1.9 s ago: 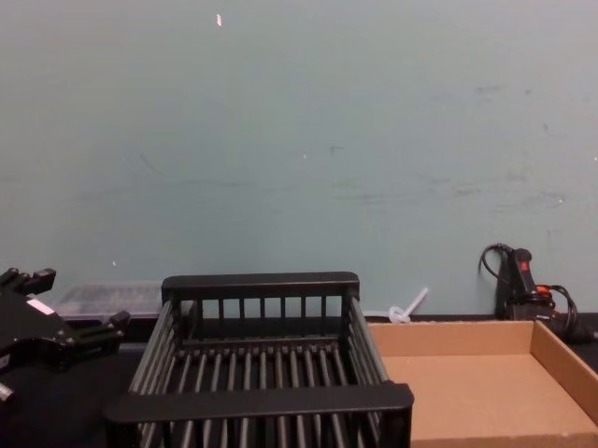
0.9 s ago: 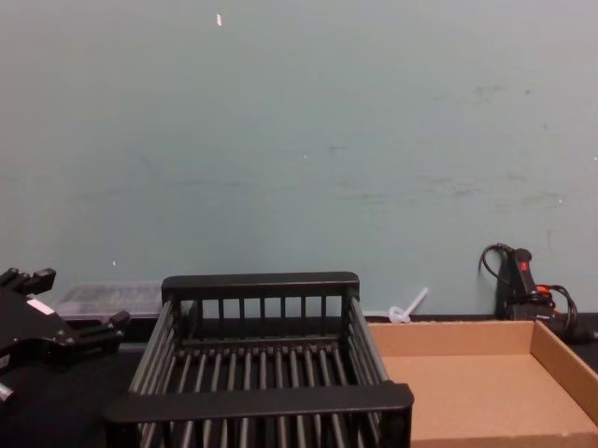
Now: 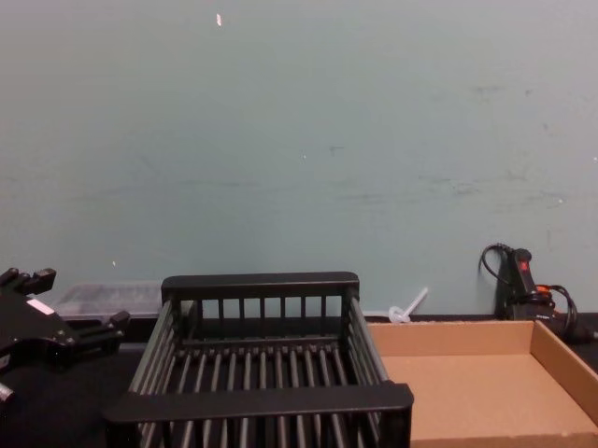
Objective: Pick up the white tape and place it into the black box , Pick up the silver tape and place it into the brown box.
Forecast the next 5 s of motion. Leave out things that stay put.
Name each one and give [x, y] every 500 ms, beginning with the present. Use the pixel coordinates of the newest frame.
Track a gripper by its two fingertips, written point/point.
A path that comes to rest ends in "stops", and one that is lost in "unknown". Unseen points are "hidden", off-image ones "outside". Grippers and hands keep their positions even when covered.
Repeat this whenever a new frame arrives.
white tape roll: hidden [562, 358] [504, 329] [410, 288] [337, 295] [313, 355] [293, 405] [290, 409] stops
right gripper: outside [579, 328]/[589, 320] [522, 299]/[531, 291] [428, 259]/[438, 252] [360, 254]/[372, 246] [350, 257]/[375, 241] [340, 260]/[379, 236] [335, 267]/[391, 232] [370, 272]/[429, 231] [429, 343]/[487, 293] [490, 425]/[542, 396]

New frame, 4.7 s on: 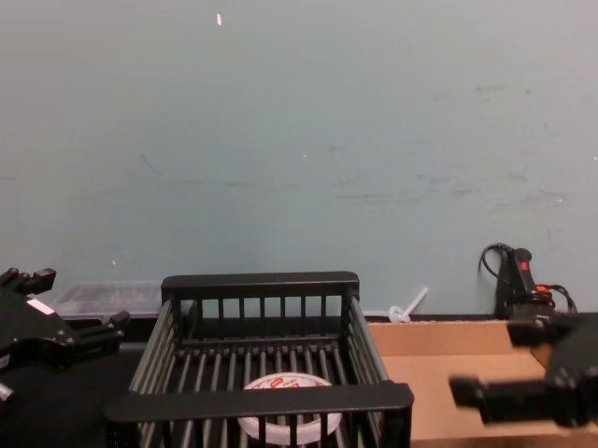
right gripper: [452, 390]/[510, 333] [516, 446]/[563, 439] outside outside outside outside outside outside outside outside outside

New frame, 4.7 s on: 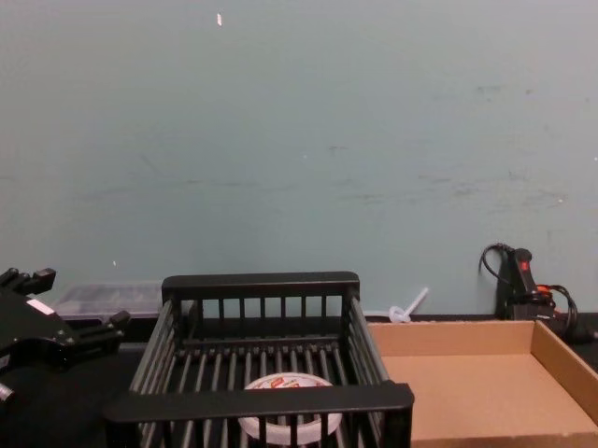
silver tape roll: hidden hidden hidden [503, 338] [504, 350] [505, 400] stops
right gripper: outside outside outside [505, 315]/[515, 306] [503, 315]/[517, 306] [492, 320]/[523, 302] [483, 326]/[537, 297] [485, 320]/[547, 285] [503, 300]/[577, 252] [509, 339]/[577, 289] [504, 349]/[573, 301]

